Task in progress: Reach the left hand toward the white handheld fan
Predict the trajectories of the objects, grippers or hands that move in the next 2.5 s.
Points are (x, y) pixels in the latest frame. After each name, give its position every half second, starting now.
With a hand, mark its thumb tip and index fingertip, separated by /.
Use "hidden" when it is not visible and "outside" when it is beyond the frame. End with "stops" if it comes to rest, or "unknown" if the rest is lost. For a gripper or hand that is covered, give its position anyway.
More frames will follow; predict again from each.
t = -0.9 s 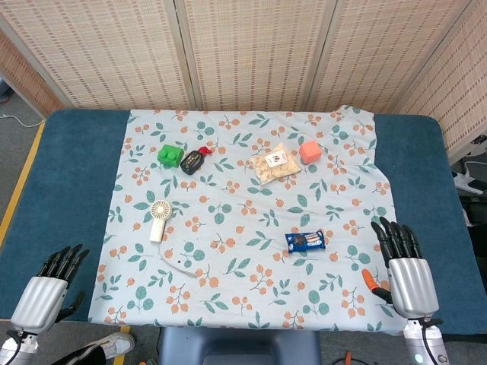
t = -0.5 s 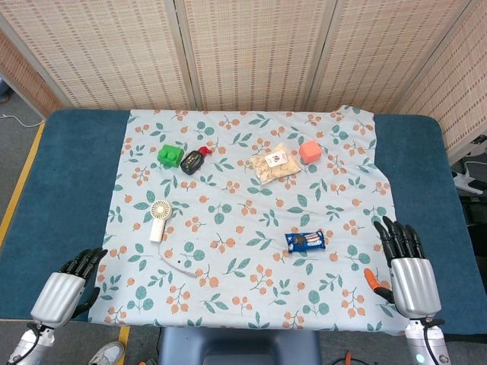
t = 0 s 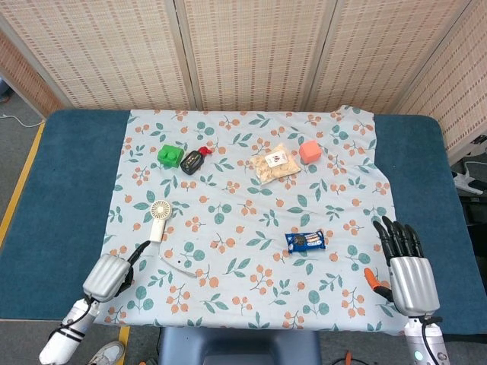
left robot hand: (130, 281)/(149, 242) (135, 263)/(151, 227) (139, 255)/(154, 221) stops

